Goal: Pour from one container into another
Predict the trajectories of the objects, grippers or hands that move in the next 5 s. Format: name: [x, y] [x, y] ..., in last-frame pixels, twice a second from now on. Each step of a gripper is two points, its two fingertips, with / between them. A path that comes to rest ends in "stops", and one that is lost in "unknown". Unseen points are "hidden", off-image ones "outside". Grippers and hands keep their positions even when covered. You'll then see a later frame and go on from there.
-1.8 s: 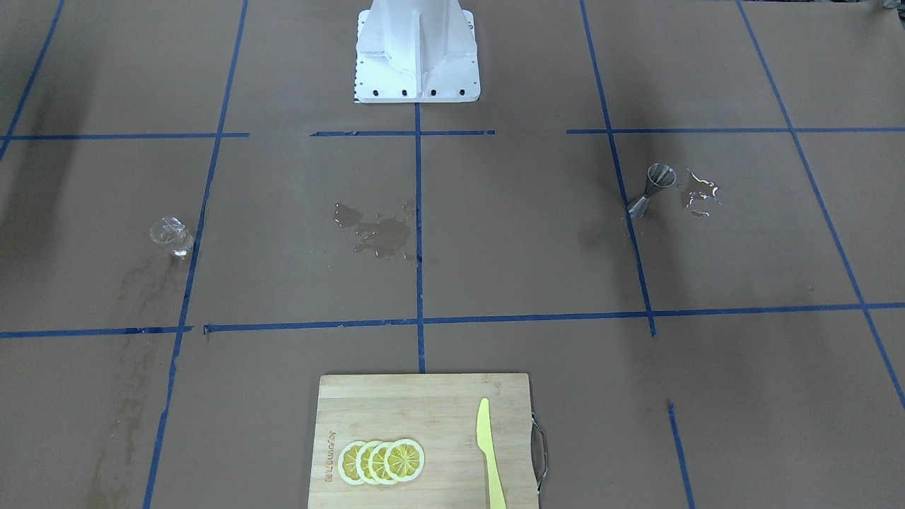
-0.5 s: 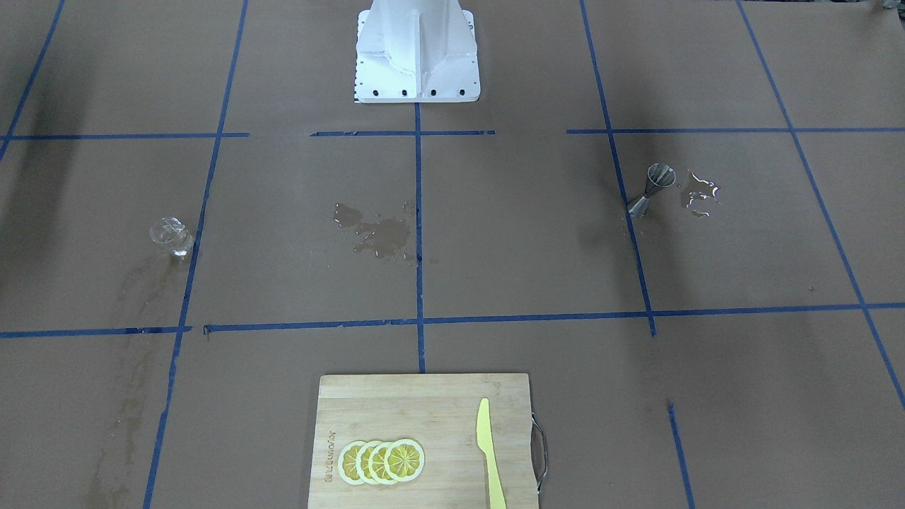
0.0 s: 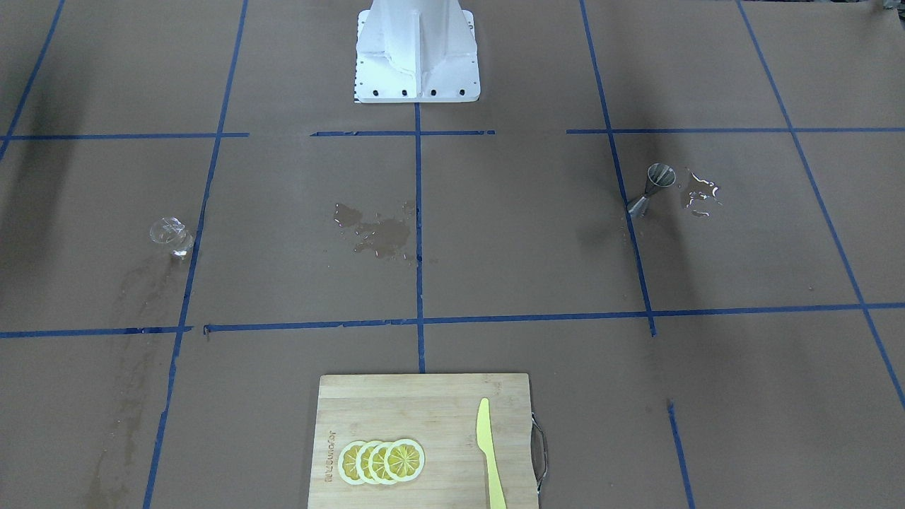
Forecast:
robot's left gripper: outside outside outside outside/[901, 191] [875, 202]/[810, 177] [860, 168]/[796, 143] [826, 167]/[764, 144] [764, 167]/[709, 151] [719, 164]/[669, 153] [699, 172]/[650, 162] [687, 179]/[639, 170]

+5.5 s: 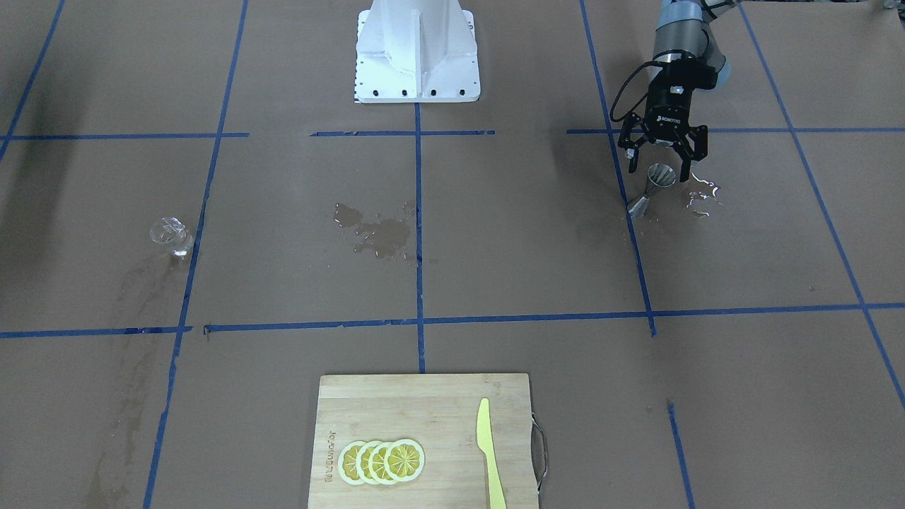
robot's left gripper: [682, 182]/[634, 174] [667, 190]/[621, 180] [663, 192]/[618, 181] [677, 198]/[631, 188] [676, 202]/[634, 193] [667, 205]/[637, 199] [665, 205]/[635, 198] [656, 204]/[644, 202] [654, 199]/[643, 196] [653, 188]/[642, 184] [645, 188]/[635, 182]

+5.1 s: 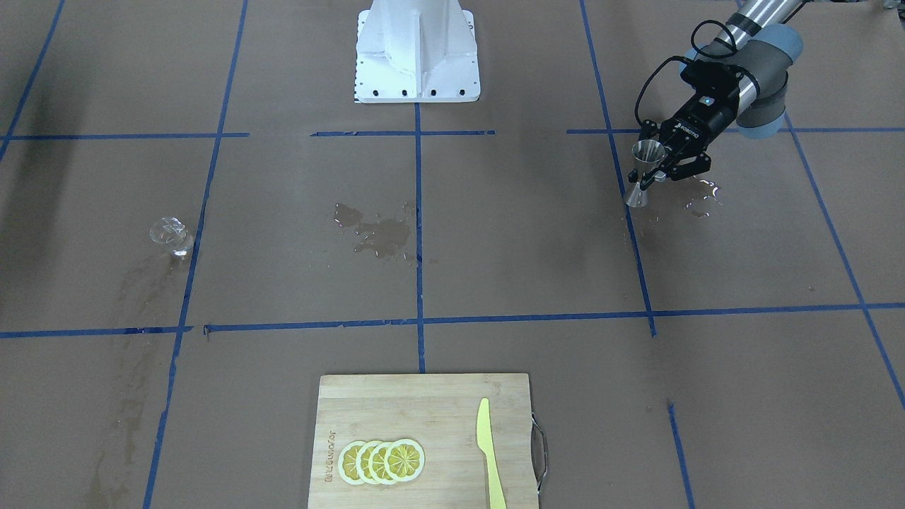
steel jigger: [643, 173] [568, 185] [492, 198] [460, 198] [439, 195] [419, 192] stops
robot's left gripper: [641, 188]/[631, 182] [571, 204]/[565, 195] [488, 217]/[484, 207] [433, 206]/[431, 195] [414, 207]/[412, 197] stops
robot's right gripper: outside outside outside outside outside [57, 160]/outside [84, 165]/[28, 167] [132, 201]/[76, 199] [171, 222]/[116, 219] [185, 232]/[131, 229] [197, 249]/[145, 244]

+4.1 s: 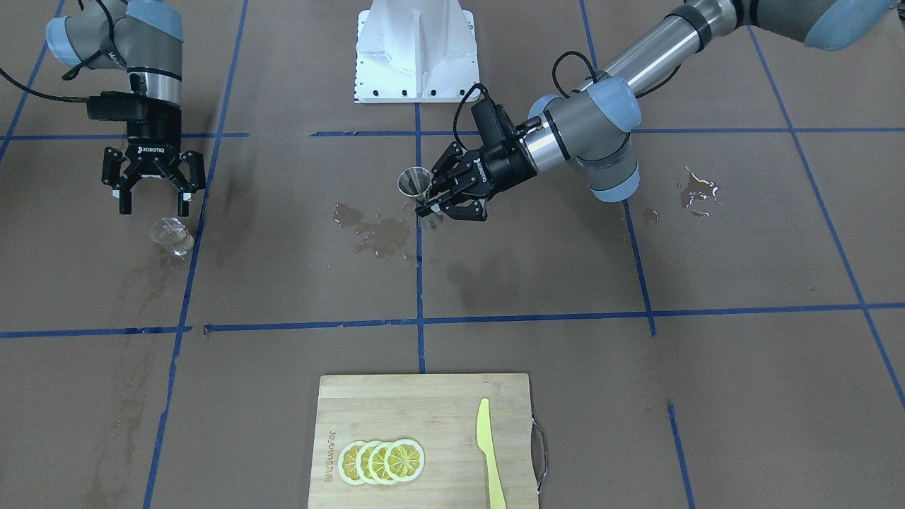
small clear glass cup: [171, 236] [171, 236] [171, 236] [171, 236] [171, 236] [171, 236] [171, 235] [172, 232] [173, 229] [192, 222] [210, 215]
robot's right gripper: [177, 227]/[123, 224] [192, 238]/[139, 234] [195, 250]/[142, 245] [190, 254]/[138, 249] [189, 257]/[140, 251] [188, 258]/[140, 253] [185, 260]/[146, 255] [179, 260]/[151, 257] [185, 253]/[155, 251] [190, 236]/[156, 238] [211, 235]/[175, 238]

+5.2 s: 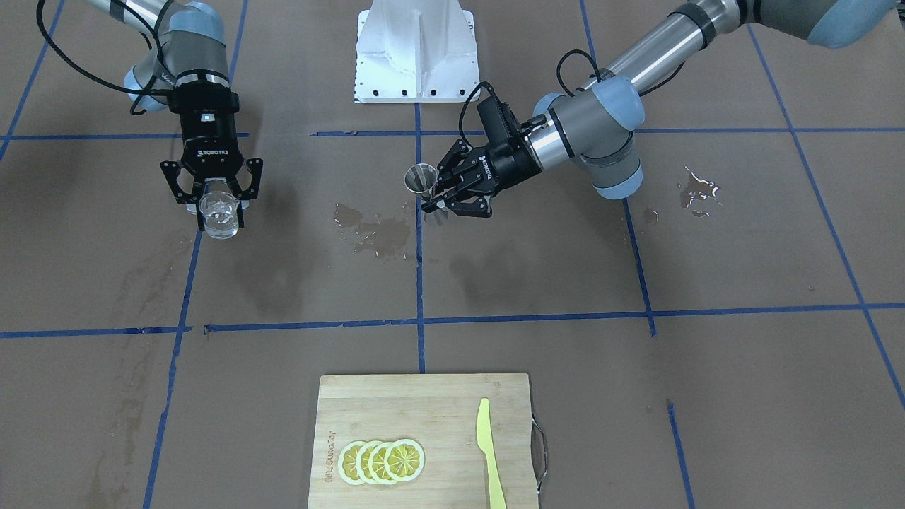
small clear glass cup: [219, 212] [262, 205] [303, 198] [314, 197] [324, 196] [328, 190] [332, 184] [335, 181] [340, 179] [349, 172] [356, 168]
robot's right gripper: [234, 238]/[197, 241] [288, 241]/[250, 242] [317, 224]/[277, 223] [333, 225]/[294, 223] [339, 218]/[300, 214] [344, 208]/[306, 203] [344, 207]/[307, 202] [346, 207]/[310, 202] [350, 205]/[315, 200] [360, 196]/[327, 190] [371, 189]/[340, 182]

